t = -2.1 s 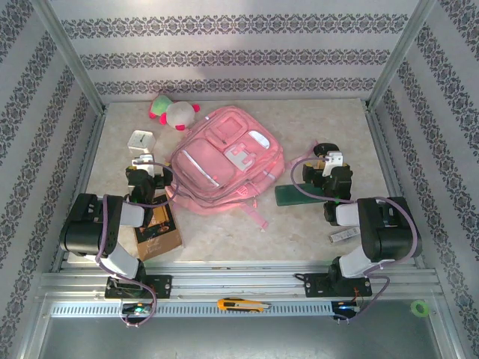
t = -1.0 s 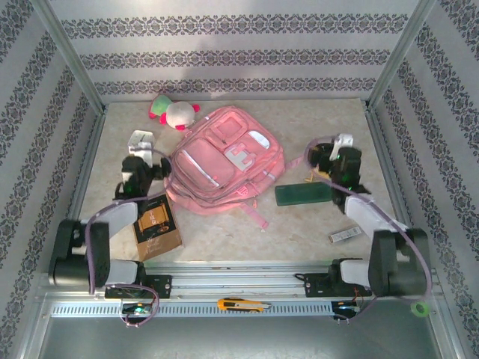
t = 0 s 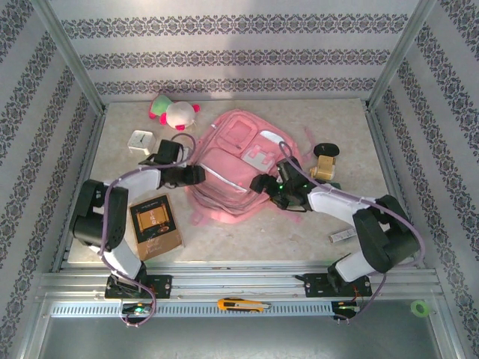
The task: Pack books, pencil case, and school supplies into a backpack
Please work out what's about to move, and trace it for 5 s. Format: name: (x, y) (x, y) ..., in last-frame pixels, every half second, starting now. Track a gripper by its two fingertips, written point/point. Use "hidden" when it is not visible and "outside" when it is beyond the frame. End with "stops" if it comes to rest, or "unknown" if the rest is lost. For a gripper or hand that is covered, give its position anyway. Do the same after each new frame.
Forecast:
pink backpack: (239, 165) (225, 173) (225, 173) (227, 173) (229, 174) (232, 178) (233, 182) (231, 183) (227, 184) (224, 185) (222, 185)
robot's left gripper: (195, 179)/(207, 177) (200, 209)/(212, 208) (213, 177)/(222, 192) (226, 188)/(228, 205) (229, 183)/(229, 183) (230, 185)/(230, 185) (231, 185)/(231, 185) (226, 177)/(226, 177) (218, 178)/(218, 178) (214, 177)/(214, 178) (212, 180)/(213, 180)
robot's right gripper: (253, 186)/(269, 197) (260, 169)/(276, 178) (279, 169)/(296, 175) (279, 187)/(295, 194) (272, 191)/(287, 198) (262, 183)/(272, 195) (278, 179)/(286, 193) (284, 182)/(298, 183) (259, 202)/(268, 188) (256, 204)/(260, 184) (247, 199)/(249, 181)

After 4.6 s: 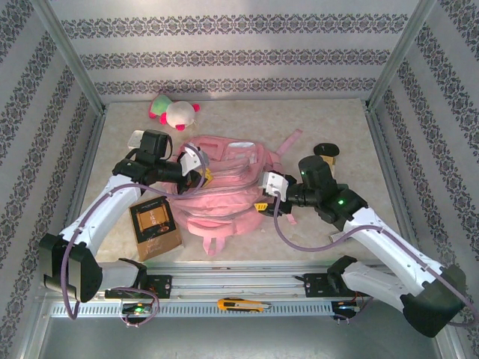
pink backpack: (224, 185) (222, 185) (220, 185) (222, 179) (219, 177) (216, 174) (213, 172) (213, 170) (216, 168) (218, 166) (220, 169)
robot's left gripper: (214, 178)/(214, 178) (213, 181)/(213, 181) (226, 170)/(229, 196) (231, 180)/(231, 180) (216, 168)/(216, 168) (212, 164)/(213, 164) (211, 161)/(211, 162) (215, 158)/(215, 159) (230, 159)/(231, 159) (238, 158)/(238, 158) (244, 166)/(244, 167)
robot's right gripper: (255, 202)/(260, 182) (246, 195)/(247, 185) (244, 185)/(244, 185) (247, 177)/(248, 170) (278, 183)/(284, 174) (266, 178)/(272, 169) (264, 164)/(264, 164) (259, 173)/(259, 173) (247, 189)/(247, 189) (241, 193)/(241, 193) (253, 183)/(264, 187)

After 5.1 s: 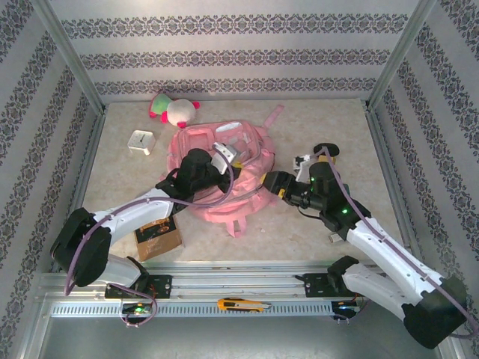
pink backpack: (221, 171) (225, 170) (225, 168) (220, 162) (215, 158) (213, 157) (212, 157) (212, 157) (215, 159) (223, 166) (234, 169)
robot's left gripper: (244, 167)/(244, 167) (244, 173)/(244, 173) (233, 163)/(237, 168) (200, 163)/(210, 167) (210, 191)/(220, 192) (217, 183)/(227, 183) (210, 187)/(220, 186) (214, 189)/(214, 189) (201, 189)/(201, 189) (192, 189)/(192, 189) (202, 191)/(202, 191)
robot's right gripper: (261, 178)/(271, 185) (253, 169)/(259, 180) (247, 167)/(247, 167) (236, 164)/(236, 164) (228, 158)/(228, 158) (223, 156)/(223, 156) (219, 156)/(219, 156) (219, 158)/(219, 158) (231, 150)/(231, 150) (247, 148)/(247, 148) (267, 140)/(268, 143)

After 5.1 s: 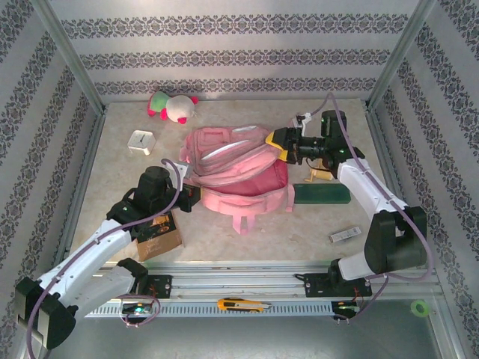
pink backpack: (237, 170) (238, 169) (240, 169) (242, 172) (244, 176) (243, 172) (242, 166) stops
brown and black book: (156, 227) (156, 227) (156, 227) (156, 227) (156, 227) (156, 227) (156, 227) (156, 227) (156, 226) (157, 226) (165, 221)
robot's left gripper: (205, 191)/(205, 191) (212, 194)/(212, 194) (215, 194)/(215, 194) (211, 187)/(211, 187) (196, 177)/(196, 177) (170, 154)/(185, 153) (141, 192)/(163, 179) (130, 217)/(150, 199) (128, 222)/(146, 202) (134, 237)/(149, 217) (152, 230)/(166, 213)
robot's right gripper: (267, 140)/(270, 148) (277, 167)/(294, 162) (230, 191)/(237, 172) (236, 186)/(236, 186) (247, 192)/(247, 192) (238, 169)/(237, 165) (214, 178)/(224, 164) (183, 201)/(197, 200) (172, 213)/(186, 213) (167, 218)/(183, 219) (183, 209)/(198, 210)

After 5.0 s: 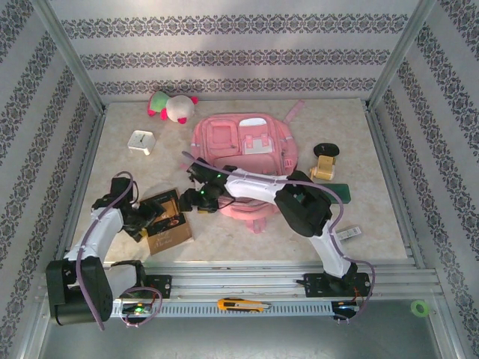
brown and black book: (165, 221) (165, 221) (165, 221) (164, 221) (165, 213) (168, 201) (183, 176) (201, 150) (210, 140) (213, 141) (230, 154)
robot's left gripper: (151, 230)/(165, 213) (150, 228)/(166, 212) (148, 227)/(165, 211) (148, 229)/(165, 212) (157, 218)/(171, 203) (166, 204)/(170, 200) (168, 180)/(170, 179) (191, 159)/(191, 160) (193, 154)/(192, 156) (193, 153)/(193, 155) (190, 152)/(195, 163)
robot's right gripper: (183, 209)/(198, 210) (183, 217)/(197, 215) (184, 218)/(195, 217) (186, 218)/(193, 218) (188, 211)/(192, 211) (187, 208)/(191, 208) (191, 175)/(204, 175) (221, 164)/(234, 154) (221, 161)/(225, 149) (221, 161)/(222, 154) (239, 163)/(241, 161)

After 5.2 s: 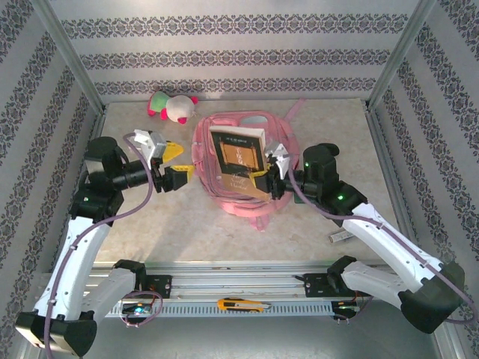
pink backpack: (245, 163) (245, 163) (245, 163) (245, 163) (245, 163) (245, 163) (245, 163) (243, 162) (236, 165) (228, 176) (224, 178)
brown and black book: (241, 162) (229, 191) (241, 182) (254, 172) (272, 160) (294, 156) (304, 166) (307, 174) (313, 176) (324, 166) (278, 184)
robot's left gripper: (187, 153)/(195, 171) (209, 176)/(212, 201) (217, 188)/(217, 191) (227, 176)/(227, 180) (227, 158)/(230, 175) (238, 170)/(244, 192) (250, 167)/(256, 189) (254, 170)/(258, 188) (247, 187)/(247, 187) (240, 169)/(240, 169) (235, 152)/(235, 152)
robot's right gripper: (250, 174)/(252, 171) (246, 196)/(246, 192) (249, 189)/(252, 176) (272, 179)/(279, 163) (276, 170)/(276, 166) (309, 162)/(310, 163) (309, 170)/(311, 171) (315, 178)/(317, 180) (310, 182)/(311, 184) (324, 169)/(326, 171) (282, 188)/(284, 190)

